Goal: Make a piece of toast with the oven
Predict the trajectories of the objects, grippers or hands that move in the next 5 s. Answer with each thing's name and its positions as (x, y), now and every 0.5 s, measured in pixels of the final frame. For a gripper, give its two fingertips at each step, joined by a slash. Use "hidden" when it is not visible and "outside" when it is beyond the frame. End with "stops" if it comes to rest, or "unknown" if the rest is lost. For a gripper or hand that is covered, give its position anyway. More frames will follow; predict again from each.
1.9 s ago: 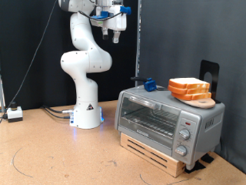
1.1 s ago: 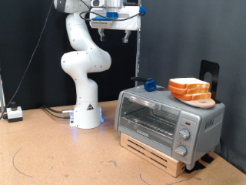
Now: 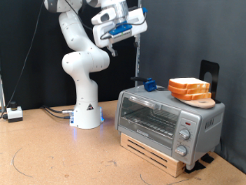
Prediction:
glass oven door with gray handle: (147, 121) (147, 121) (147, 121) (147, 121) (147, 121) (147, 121) (147, 121) (145, 122) (143, 124) (140, 126) (131, 146)
gripper: (117, 55)/(135, 48) (122, 60)/(137, 49) (120, 70)/(134, 59) (117, 82)/(131, 70) (116, 88)/(130, 76) (119, 94)/(132, 83) (122, 108)/(135, 97) (120, 110)/(134, 99) (111, 115)/(128, 105) (108, 122)/(126, 112) (100, 131)/(120, 122)

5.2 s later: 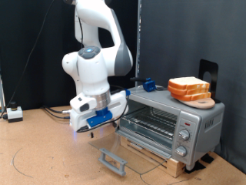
gripper: (93, 135)/(114, 127) (71, 140)/(93, 132) (93, 128)/(111, 113) (108, 107)/(122, 90) (114, 94)/(126, 77) (134, 80)/(134, 63) (142, 65)/(134, 52) (147, 62)/(136, 52) (149, 55)/(139, 48) (144, 54)/(136, 50) (143, 66)/(135, 61)

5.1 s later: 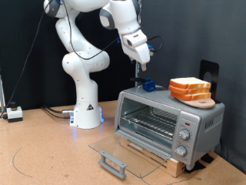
black spatula with blue grip block: (150, 85) (150, 85) (150, 85) (150, 85) (151, 85) (151, 81) (150, 75) (144, 72) (129, 75) (114, 77) (111, 78)
gripper: (143, 69)/(135, 64) (149, 80)/(141, 74) (153, 87)/(145, 81) (155, 90)/(146, 84) (153, 89)/(149, 86) (153, 88)/(149, 85) (151, 75)/(146, 72) (146, 74)/(143, 72) (127, 78)/(126, 75) (107, 81)/(107, 79) (110, 80)/(109, 78)

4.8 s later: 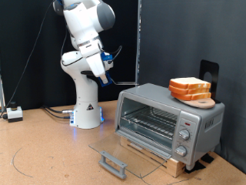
black spatula with blue grip block: (108, 79) (115, 76) (119, 79) (132, 79) (140, 80) (143, 80) (145, 80) (146, 80) (146, 82) (148, 82) (152, 82)
gripper: (106, 82)/(106, 80) (114, 79)/(113, 78) (118, 82)/(116, 80) (131, 83)/(128, 81) (140, 82)/(137, 80) (142, 85)/(139, 83) (145, 85)/(141, 83) (146, 83)/(142, 81) (145, 84)/(142, 82) (147, 85)/(143, 83) (151, 84)/(147, 82)

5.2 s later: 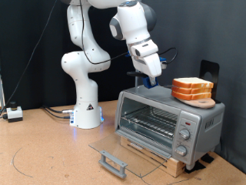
black spatula with blue grip block: (154, 81) (158, 82) (163, 84) (168, 83) (172, 82) (164, 83) (155, 84) (145, 85) (128, 87) (111, 89) (90, 91)
slice of bread: (193, 83) (193, 83) (193, 83) (194, 82) (194, 80) (187, 80) (179, 80) (170, 80) (154, 83) (138, 85) (117, 88)
gripper: (152, 84)/(148, 82) (157, 84)/(153, 82) (162, 86)/(157, 84) (166, 85)/(162, 83) (171, 85)/(167, 84) (165, 85)/(161, 83) (161, 85)/(157, 83) (141, 88)/(140, 86) (128, 91)/(127, 88) (110, 94)/(110, 90) (84, 96)/(86, 92)

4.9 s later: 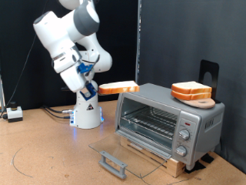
black spatula with blue grip block: (91, 91) (85, 93) (81, 102) (89, 112) (102, 119) (120, 119) (137, 115) (146, 111) (142, 112) (134, 117) (128, 118)
slice of bread: (119, 87) (112, 89) (108, 99) (115, 109) (125, 116) (142, 117) (159, 113) (166, 110) (163, 113) (158, 117) (156, 118)
gripper: (89, 95)/(91, 92) (79, 98)/(81, 94) (79, 106)/(79, 102) (83, 120)/(81, 116) (101, 124)/(97, 119) (120, 124)/(116, 119) (138, 117)/(133, 114) (146, 114)/(141, 110) (143, 116)/(137, 113) (135, 120)/(129, 117) (126, 121)/(120, 118)

